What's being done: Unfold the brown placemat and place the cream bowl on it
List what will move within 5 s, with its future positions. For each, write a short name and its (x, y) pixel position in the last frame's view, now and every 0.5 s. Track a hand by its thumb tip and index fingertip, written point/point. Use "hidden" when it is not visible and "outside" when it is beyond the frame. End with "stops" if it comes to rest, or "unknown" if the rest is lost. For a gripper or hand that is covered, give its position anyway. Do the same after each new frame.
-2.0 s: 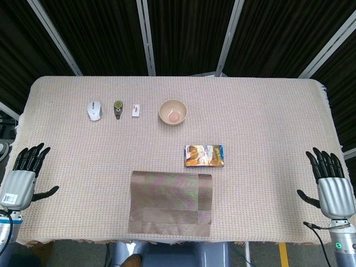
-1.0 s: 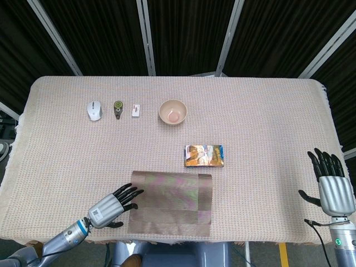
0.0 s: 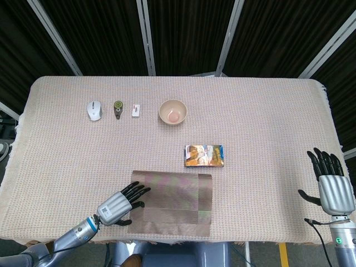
brown placemat: (171, 204) (171, 202) (171, 202) (171, 202) (171, 201) (170, 199) (169, 193) (165, 183) (164, 178) stops
left robot hand: (131, 221)/(144, 206) (134, 216)/(142, 208) (135, 213)/(140, 209) (135, 210)/(137, 209) (137, 205)/(139, 203) (145, 171)/(146, 169) (136, 139)/(136, 138) (119, 137)/(119, 115) (94, 153)/(89, 115) (59, 172)/(46, 132) (57, 172)/(44, 132)
right robot hand: (299, 190)/(308, 151) (299, 190)/(308, 151) (298, 191)/(308, 151) (298, 191)/(308, 151) (298, 191)/(307, 152) (298, 189)/(307, 150) (300, 188)/(309, 149) (298, 188)/(306, 149) (282, 196)/(281, 158) (246, 216)/(225, 185) (220, 225)/(189, 207)

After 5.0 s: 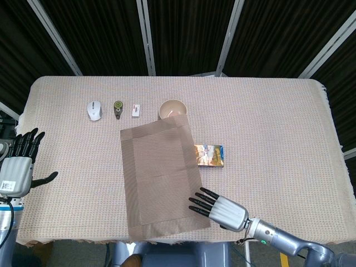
brown placemat: (164, 178) (164, 178) (164, 178) (164, 178) (164, 178) (163, 180) (168, 188) (178, 179) (178, 165) stops
left robot hand: (57, 172)/(44, 132) (61, 172)/(50, 132) (62, 172)/(52, 132) (63, 172)/(52, 132) (63, 172)/(53, 132) (63, 171)/(53, 132) (65, 172)/(55, 133) (64, 174)/(54, 133) (65, 174)/(56, 134) (75, 176)/(71, 138) (112, 186)/(121, 160)
right robot hand: (220, 225)/(189, 207) (211, 221)/(191, 211) (201, 224)/(181, 215) (196, 222)/(178, 213) (192, 220)/(174, 212) (185, 221)/(182, 219) (202, 222)/(200, 221) (228, 193)/(225, 190) (224, 171)/(221, 168) (257, 159)/(233, 134) (273, 181)/(277, 144)

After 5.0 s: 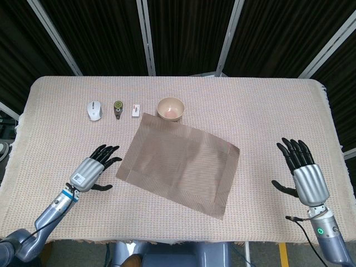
brown placemat: (179, 165) (179, 165) (179, 165) (179, 165) (179, 165) (181, 168) (183, 175) (177, 180) stops
left robot hand: (112, 186)/(121, 160) (116, 183)/(124, 161) (121, 180)/(128, 162) (122, 179)/(128, 164) (122, 177)/(130, 165) (126, 179)/(129, 175) (130, 200)/(133, 196) (123, 209)/(127, 205) (118, 218)/(129, 204) (120, 190)/(132, 157) (133, 151)/(142, 117)
right robot hand: (273, 181)/(277, 144) (278, 189)/(287, 151) (279, 191)/(288, 154) (279, 191)/(288, 154) (279, 192)/(288, 154) (278, 192)/(287, 155) (279, 190)/(288, 151) (280, 191)/(288, 152) (280, 192)/(289, 153) (280, 191)/(290, 152) (284, 187)/(295, 148)

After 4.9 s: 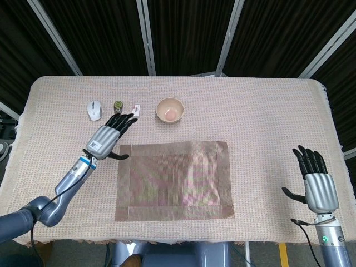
cream bowl: (170, 111) (170, 111) (170, 111) (170, 112) (169, 115) (167, 111) (176, 120) (177, 154) (171, 172) (168, 185) (167, 183)
left robot hand: (128, 156)/(137, 120) (154, 133)/(162, 109) (160, 131)/(166, 115) (164, 130)/(167, 122) (162, 126)/(163, 124) (160, 121)/(161, 118) (166, 130)/(167, 128) (163, 163)/(165, 161) (157, 181)/(160, 179) (148, 186)/(162, 159) (104, 176)/(107, 138)
right robot hand: (283, 188)/(293, 149) (290, 183)/(303, 145) (295, 181)/(309, 143) (298, 179)/(314, 141) (299, 179)/(314, 141) (297, 179)/(313, 141) (296, 180)/(311, 142) (296, 181)/(311, 142) (298, 181)/(314, 142) (299, 181)/(317, 143) (300, 182)/(317, 143)

